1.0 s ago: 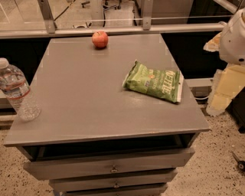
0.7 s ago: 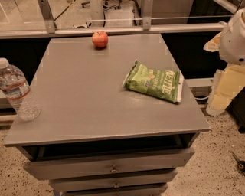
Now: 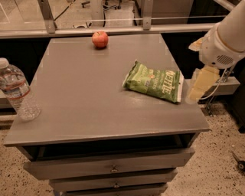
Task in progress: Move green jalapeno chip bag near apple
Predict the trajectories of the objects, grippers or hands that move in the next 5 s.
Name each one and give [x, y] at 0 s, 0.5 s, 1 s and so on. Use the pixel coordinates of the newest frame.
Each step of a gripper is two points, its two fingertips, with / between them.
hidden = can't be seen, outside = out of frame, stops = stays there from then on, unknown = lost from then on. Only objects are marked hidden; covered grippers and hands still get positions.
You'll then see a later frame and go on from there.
green jalapeno chip bag: [154, 82] [154, 82] [152, 81] [151, 77] [154, 71] [156, 65] [155, 59] [153, 52] [152, 44] [146, 42] [139, 42]
robot gripper: [189, 101]/[190, 47] [176, 99]/[179, 52] [166, 95]/[170, 61] [162, 88]/[166, 67] [165, 77]/[168, 62] [168, 66]/[170, 56] [168, 59]/[170, 51] [166, 53]/[167, 46] [163, 45]/[165, 40] [156, 43]/[157, 39] [148, 43]/[150, 39]

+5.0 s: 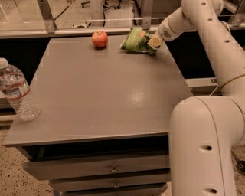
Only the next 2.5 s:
green jalapeno chip bag: [139, 42] [133, 41] [128, 42] [124, 43] [123, 44] [122, 44]
robot gripper: [148, 43]/[150, 39] [142, 44]/[144, 39] [137, 44]/[139, 39] [132, 48]/[136, 38] [132, 50]/[137, 31] [135, 49]/[139, 26]

